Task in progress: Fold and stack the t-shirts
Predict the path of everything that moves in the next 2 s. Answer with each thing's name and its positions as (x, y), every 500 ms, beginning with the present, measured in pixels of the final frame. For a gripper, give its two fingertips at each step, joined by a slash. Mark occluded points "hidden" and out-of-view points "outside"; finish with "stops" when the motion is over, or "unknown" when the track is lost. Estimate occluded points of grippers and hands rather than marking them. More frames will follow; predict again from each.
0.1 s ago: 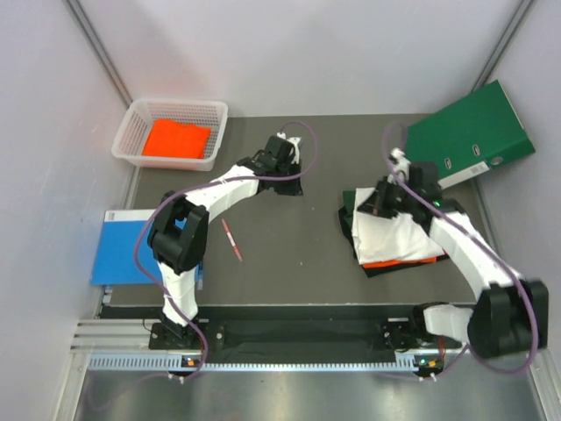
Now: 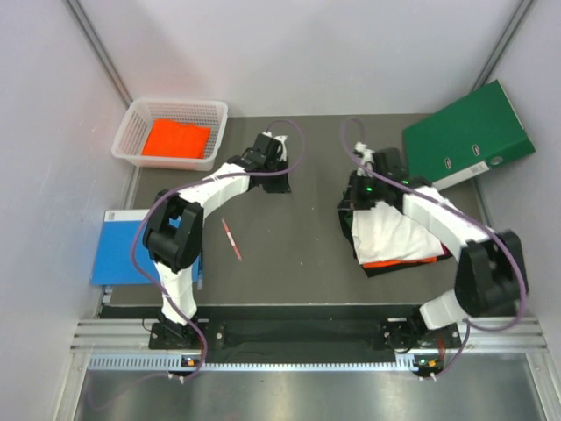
stack of folded t-shirts with white top: (396, 232) (407, 231) (418, 230) (430, 230) (428, 231)
robot's left gripper: (289, 192)/(290, 192) (256, 200)/(281, 197) (257, 202)/(282, 198) (258, 202)/(283, 198) (252, 202)/(278, 200)
robot's right gripper: (339, 207)/(339, 207) (333, 220)/(333, 220) (367, 217)/(367, 217) (392, 223)/(392, 223) (351, 193)/(380, 190)

